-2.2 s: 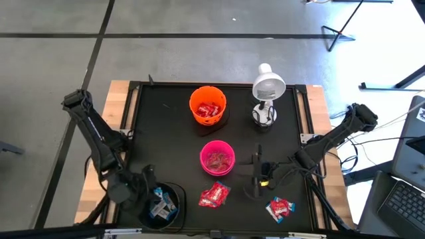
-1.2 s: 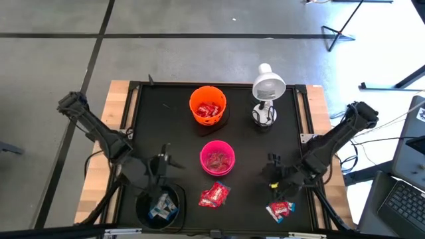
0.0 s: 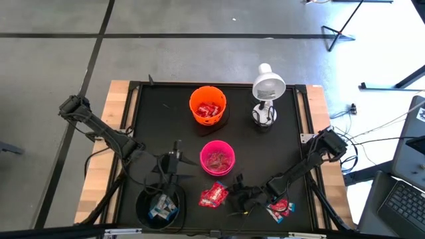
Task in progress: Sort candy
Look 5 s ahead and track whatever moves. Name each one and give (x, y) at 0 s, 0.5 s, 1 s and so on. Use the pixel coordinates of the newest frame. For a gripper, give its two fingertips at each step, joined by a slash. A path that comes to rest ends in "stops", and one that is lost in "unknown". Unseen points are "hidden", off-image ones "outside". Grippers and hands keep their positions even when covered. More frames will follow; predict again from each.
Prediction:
red candy packet: (218, 193) (218, 193) (217, 191) hidden hidden (218, 107) (214, 108) stops
right gripper: (224, 189)/(225, 201) (222, 190)/(224, 200) (224, 192)/(224, 197) (226, 193)/(227, 196) (224, 165)/(225, 168) (218, 118)/(218, 121) (217, 96)/(215, 102) (225, 120)/(225, 131) (241, 155)/(244, 169) (259, 183)/(265, 197) (277, 201)/(280, 212)

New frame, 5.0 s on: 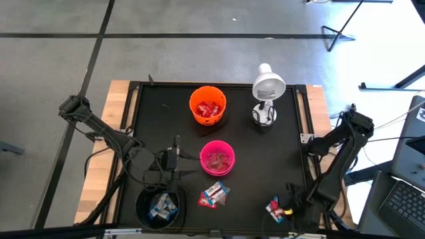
red candy packet: (280, 208) hidden hidden (253, 164) (226, 109) (216, 93) (212, 100) (208, 107) stops
blue and white candy bar: (284, 204) (284, 200) (285, 195) stops
right gripper: (277, 201)/(280, 212) (279, 203)/(281, 211) (281, 204)/(282, 208) (254, 165)/(255, 167) (228, 110)/(228, 112) (231, 107)/(232, 112) (249, 138)/(251, 146) (266, 168)/(270, 181) (275, 184)/(279, 197) (278, 190)/(282, 201) (281, 191)/(283, 201)

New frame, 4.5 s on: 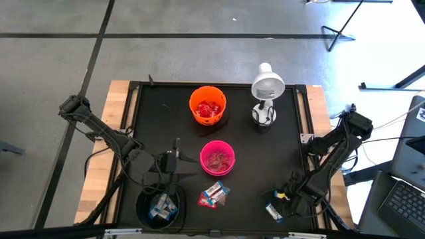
blue and white candy bar: (285, 196) (285, 196) hidden hidden (268, 193) (250, 186) (236, 179) (229, 180) (226, 183) (224, 184) (220, 189)
left gripper: (199, 162)/(197, 174) (199, 162)/(197, 174) (199, 163)/(197, 175) (199, 163)/(197, 175) (200, 161)/(199, 173) (216, 163)/(211, 177) (223, 165)/(216, 181) (223, 170)/(216, 185) (222, 176)/(217, 187) (219, 181)/(217, 187) (215, 187)/(214, 189)
right gripper: (278, 190)/(282, 201) (281, 191)/(283, 201) (282, 193)/(283, 200) (282, 195)/(282, 198) (268, 192)/(269, 195) (251, 183)/(251, 186) (238, 177)/(238, 179) (231, 177)/(231, 180) (227, 179)/(228, 182) (225, 178)/(227, 185) (227, 178)/(230, 191)

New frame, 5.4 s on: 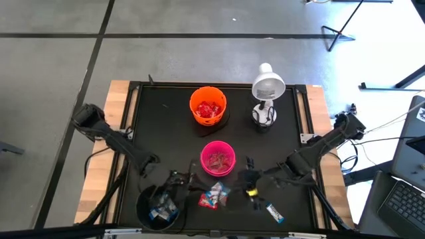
blue and white candy bar: (212, 194) (181, 199) (161, 198) stops
left gripper: (207, 190)/(207, 192) (176, 195)/(175, 198) (161, 191)/(157, 197) (174, 186)/(165, 198) (191, 181)/(180, 193) (202, 178)/(193, 191) (207, 180)/(199, 192) (210, 182)/(203, 193) (211, 182)/(203, 193) (212, 180)/(203, 192) (214, 172)/(208, 186)
right gripper: (232, 181)/(235, 194) (238, 185)/(243, 199) (242, 184)/(246, 197) (251, 186)/(254, 199) (264, 195)/(267, 208) (271, 202)/(275, 215) stops

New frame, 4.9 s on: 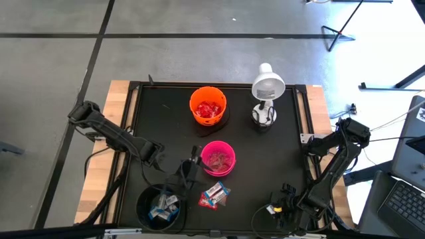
left gripper: (214, 172)/(208, 186) (214, 170)/(208, 184) (203, 161)/(198, 175) (191, 154)/(187, 168) (191, 155)/(187, 170) stops
right gripper: (272, 204)/(275, 217) (272, 204)/(275, 217) (272, 204)/(275, 217) (272, 204)/(276, 217) (273, 208)/(275, 218) (274, 209)/(275, 216) (275, 209)/(276, 212) (276, 206)/(276, 209) (276, 204)/(277, 207) stops

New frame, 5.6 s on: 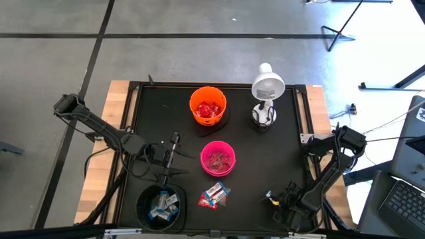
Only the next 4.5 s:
blue and white candy bar: (273, 199) (273, 199) (271, 198) (267, 199) (263, 200) (258, 200) (256, 199) (251, 198) (244, 198) (241, 198)
left gripper: (195, 158)/(191, 173) (195, 158)/(191, 173) (195, 158)/(191, 173) (195, 158)/(190, 173) (195, 158)/(190, 173) (195, 158)/(191, 173) (198, 160)/(193, 175) (207, 165)/(200, 179) (219, 171)/(210, 185) (221, 173)/(212, 187)
right gripper: (275, 200)/(276, 202) (275, 200)/(276, 202) (274, 199)/(274, 202) (270, 200)/(270, 203) (266, 202)/(266, 204) (263, 201)/(263, 203) (261, 199)/(261, 202) (256, 198)/(256, 201) (248, 198)/(248, 201) (244, 198)/(244, 200)

